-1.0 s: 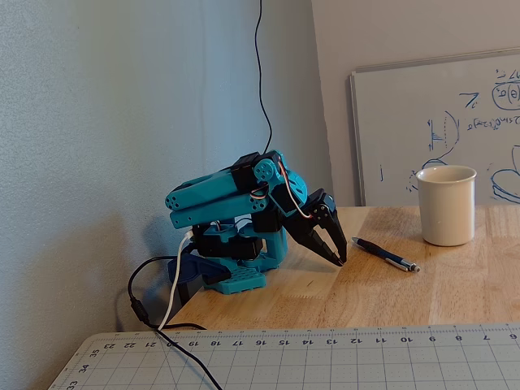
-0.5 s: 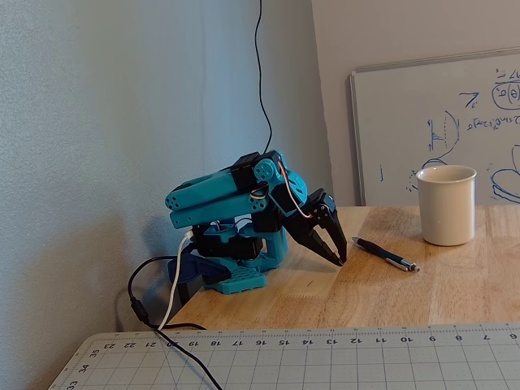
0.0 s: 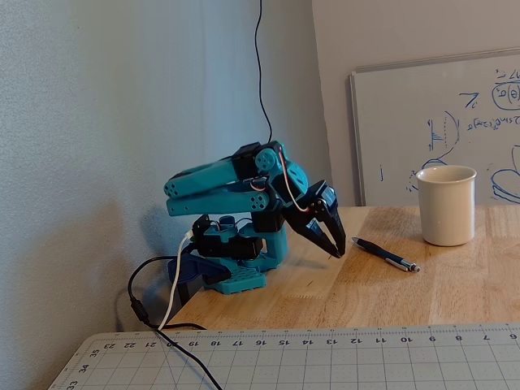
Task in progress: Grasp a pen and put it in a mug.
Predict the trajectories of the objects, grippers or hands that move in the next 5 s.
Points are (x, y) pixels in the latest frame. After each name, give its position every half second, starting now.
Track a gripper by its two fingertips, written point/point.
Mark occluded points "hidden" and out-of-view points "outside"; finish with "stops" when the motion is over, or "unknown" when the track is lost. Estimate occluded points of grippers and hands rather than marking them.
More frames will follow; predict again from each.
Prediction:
blue and black pen: (386, 254) (386, 254) (386, 254) (386, 254) (386, 254) (386, 254) (386, 254) (384, 256) (381, 257) (388, 233) (406, 188)
black robot gripper: (339, 258)/(343, 253) (367, 231)/(377, 232) (393, 225)/(414, 227) (397, 230)/(428, 219) (392, 245)/(427, 231) (380, 259)/(415, 249) (380, 263)/(406, 256) (378, 265)/(396, 260) (376, 265)/(390, 261) (386, 242)/(398, 235) (408, 194)/(416, 186)

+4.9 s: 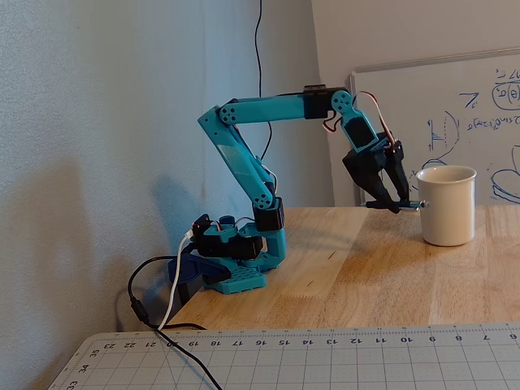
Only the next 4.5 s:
blue and black pen: (395, 205) (435, 142) (460, 116) (456, 160) (453, 190) stops
black robot gripper: (397, 213)/(406, 205) (439, 140)/(441, 134) (467, 103)/(465, 97) (466, 135)/(464, 130) (462, 151)/(460, 140) (449, 155)/(455, 126) (414, 180)/(420, 166) (363, 224)/(369, 217) (349, 259)/(356, 254) (345, 265)/(352, 260)

